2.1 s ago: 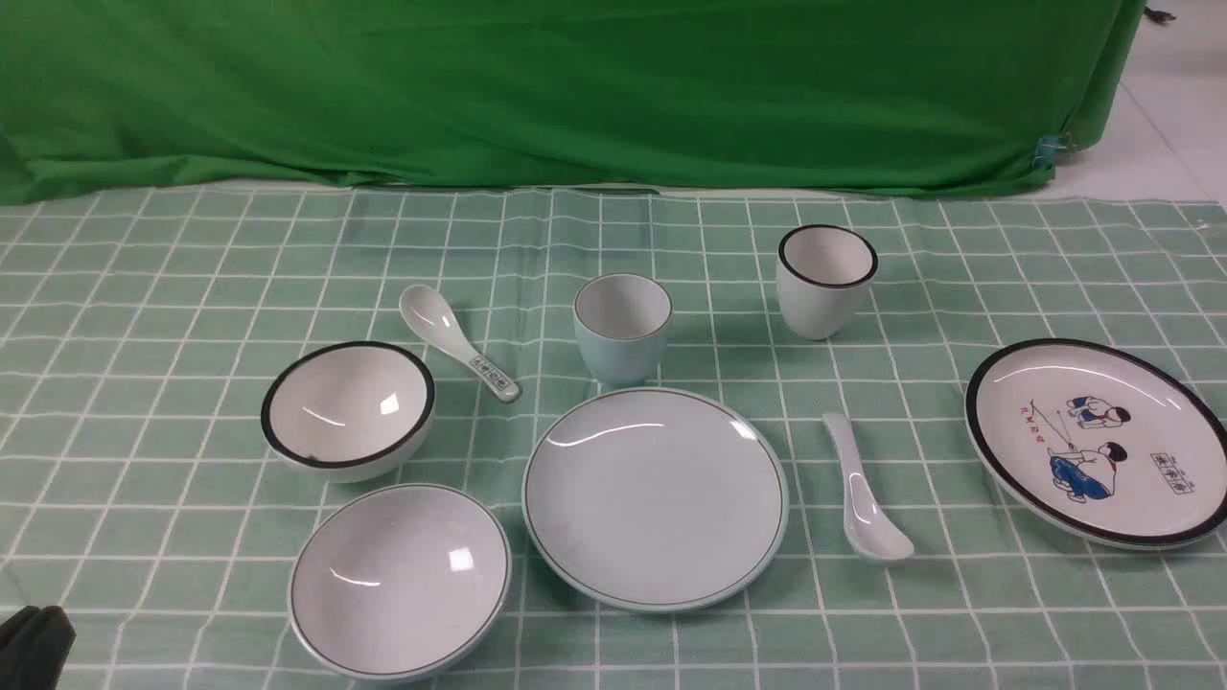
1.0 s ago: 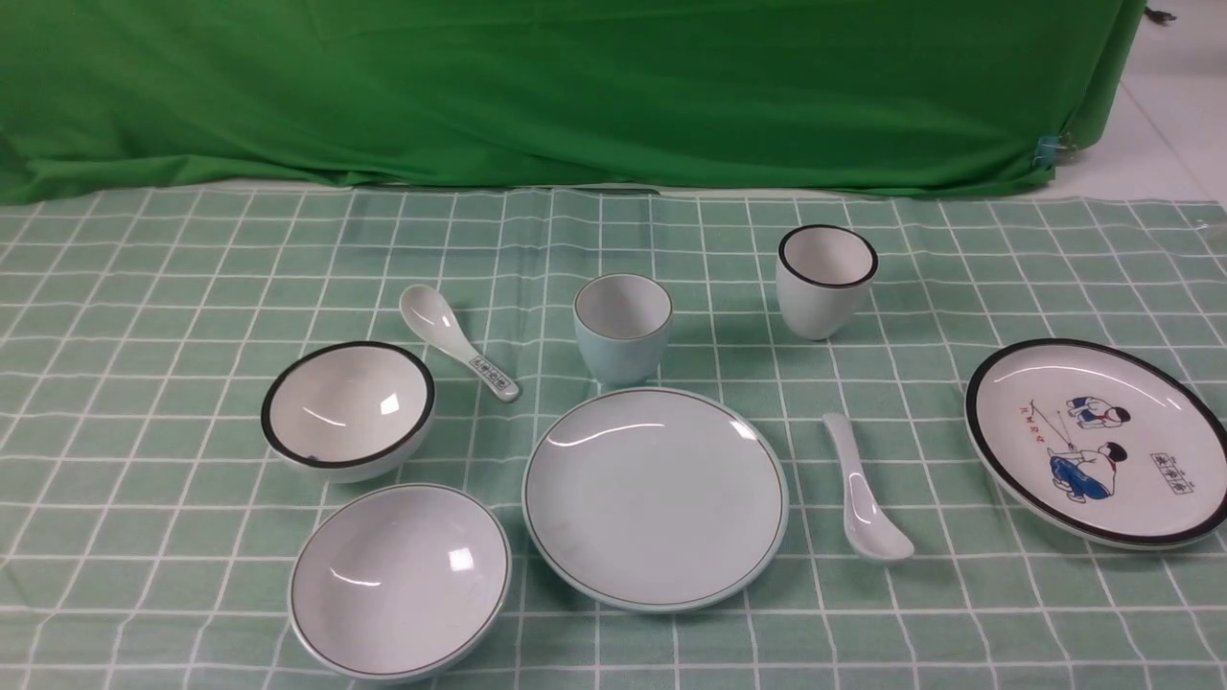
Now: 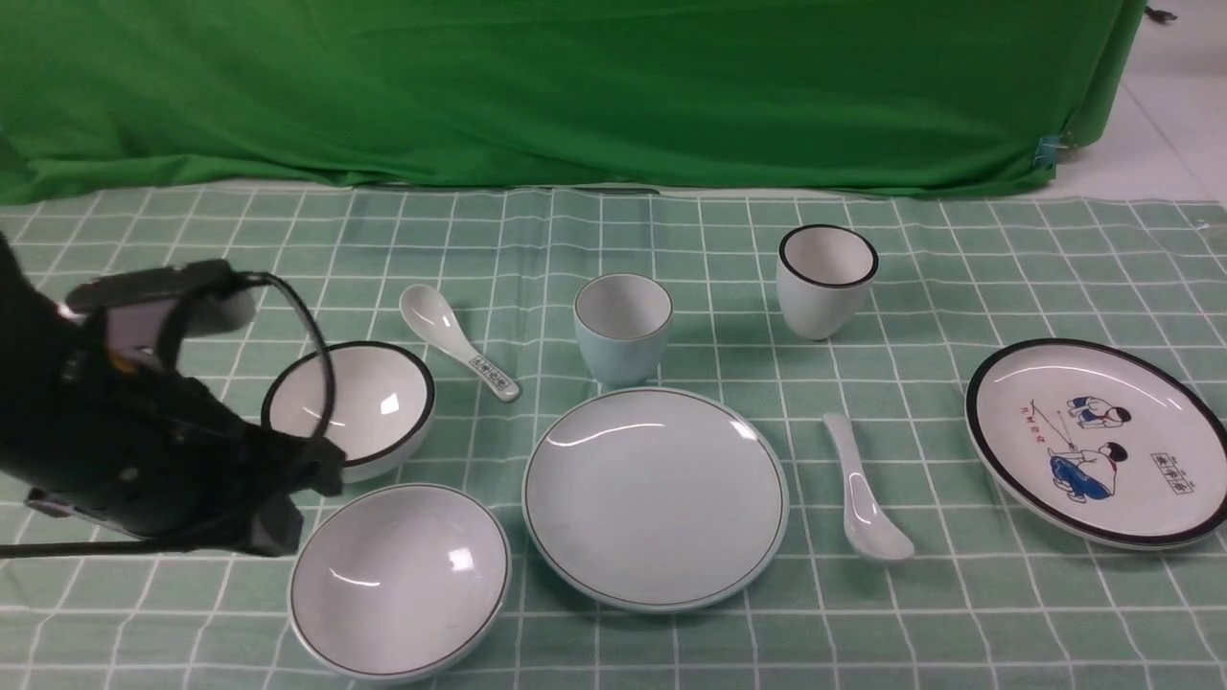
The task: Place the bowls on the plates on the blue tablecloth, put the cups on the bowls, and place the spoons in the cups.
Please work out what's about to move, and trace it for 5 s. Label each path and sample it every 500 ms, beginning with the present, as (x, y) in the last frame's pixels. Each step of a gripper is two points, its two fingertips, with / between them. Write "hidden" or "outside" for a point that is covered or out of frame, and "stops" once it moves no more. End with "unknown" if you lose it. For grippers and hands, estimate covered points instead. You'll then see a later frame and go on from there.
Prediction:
pale blue bowl: (401, 581) (397, 581) (393, 573) (464, 540) (598, 412) (670, 468) (660, 477) stops
pale blue cup: (623, 328) (623, 328) (623, 328) (623, 328) (623, 328) (623, 328) (623, 328) (623, 328) (623, 328) (632, 357) (640, 388)
robot's left gripper: (285, 533)/(286, 533) (304, 534)/(349, 536) (289, 565)/(377, 566) (352, 561)/(357, 561) (522, 416)/(526, 415) (592, 460)/(596, 460) (549, 445)/(602, 448) (546, 277)/(617, 272) (568, 320)/(623, 315) (581, 261)/(586, 261) (604, 393)/(609, 395)
robot's right gripper: outside (1166, 533)/(1171, 530) (1154, 500)/(1161, 497) (1151, 498)/(1163, 493) (1151, 498)/(1163, 493) (1150, 499)/(1164, 493) (1149, 499)/(1164, 492) (1150, 500)/(1164, 493) (1150, 502)/(1165, 495) (1150, 504)/(1165, 497) (1139, 546)/(1154, 539)

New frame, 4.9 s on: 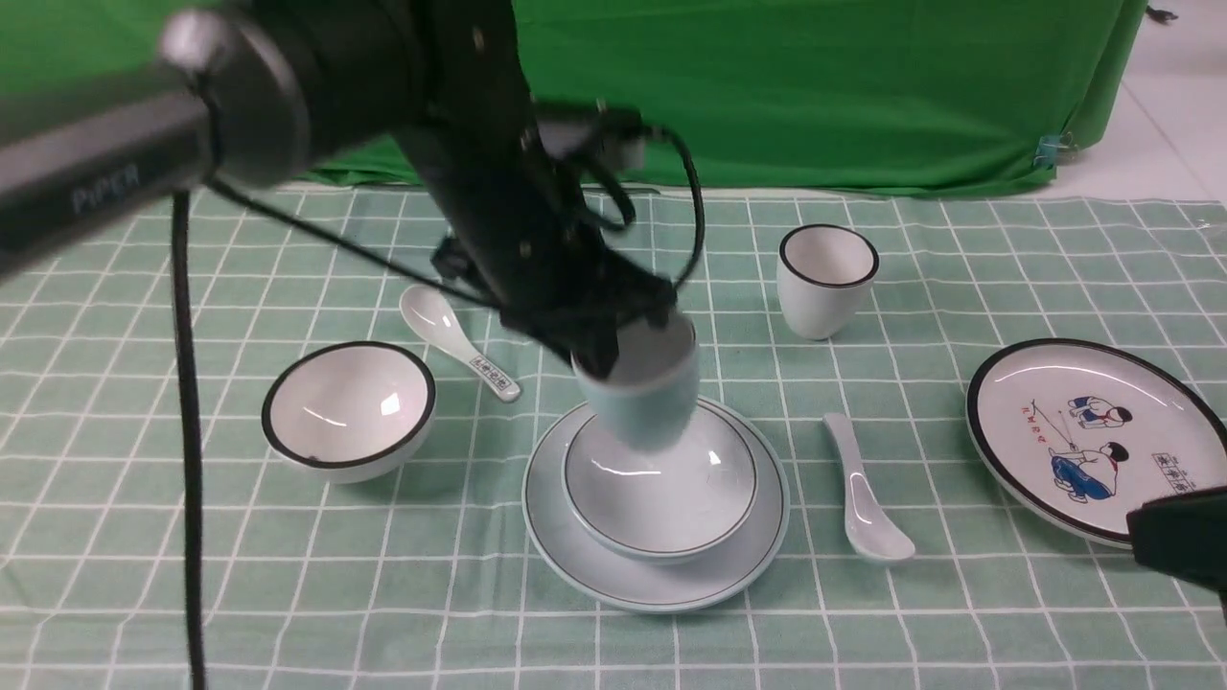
pale blue cup: (638, 380) (646, 423) (652, 454) stops
plain pale ceramic spoon: (865, 496) (865, 496) (865, 496) (865, 496) (865, 496) (878, 496) (828, 421) (669, 284) (642, 366) (638, 404) (638, 406)
robot's left gripper: (595, 363)/(601, 364) (621, 418)/(626, 420) (611, 434)/(621, 437) (554, 347)/(579, 356) (349, 421)/(350, 421) (247, 555)/(249, 555) (248, 537)/(250, 537) (255, 509)/(256, 510) (251, 507)/(252, 507) (251, 507)/(252, 507) (244, 463)/(246, 463)
robot's right gripper: (1143, 529)/(1158, 522) (1133, 545)/(1147, 539) (1129, 525)/(1144, 519) (1021, 444)/(1041, 439) (850, 396)/(910, 384) (827, 455)/(866, 448) (825, 295)/(848, 289) (632, 217)/(658, 204) (601, 309)/(625, 295) (593, 355)/(635, 328) (1106, 245)/(1113, 240)

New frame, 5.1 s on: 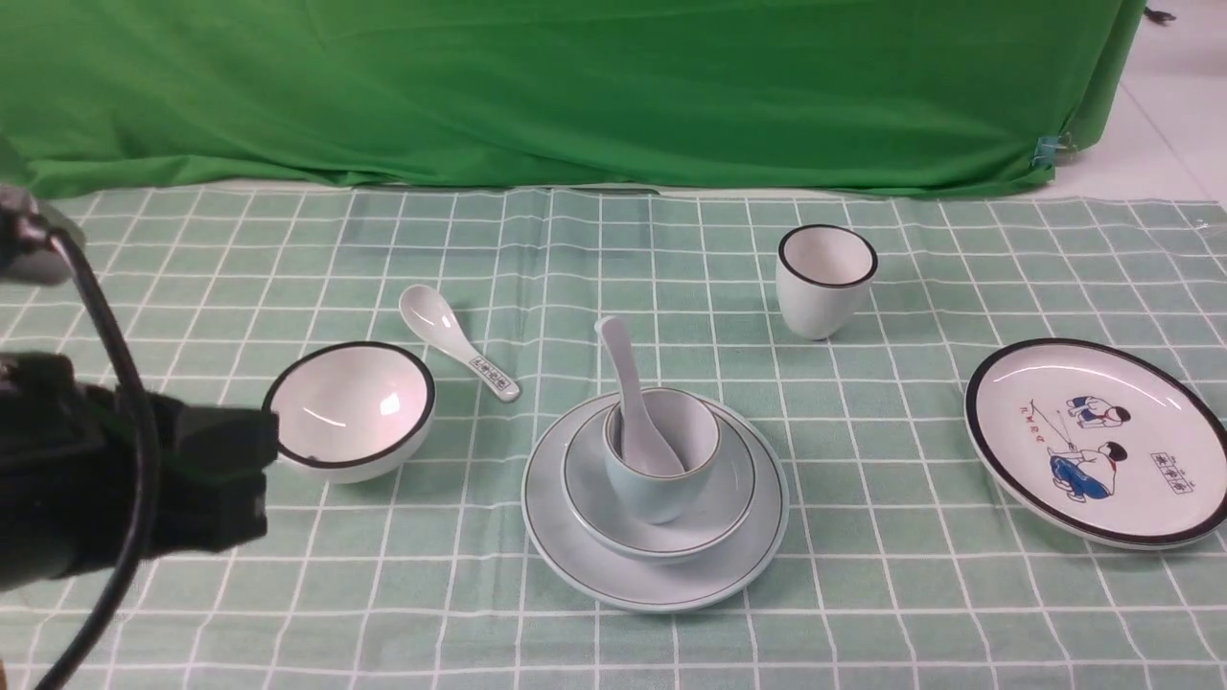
robot's left gripper: (254, 436)/(255, 436) (281, 424)/(282, 424) (148, 489)/(150, 489) (142, 486)/(144, 487) (7, 552)/(10, 553) (49, 627)/(51, 627) (48, 627)/(51, 627) (43, 627)/(46, 627) stops

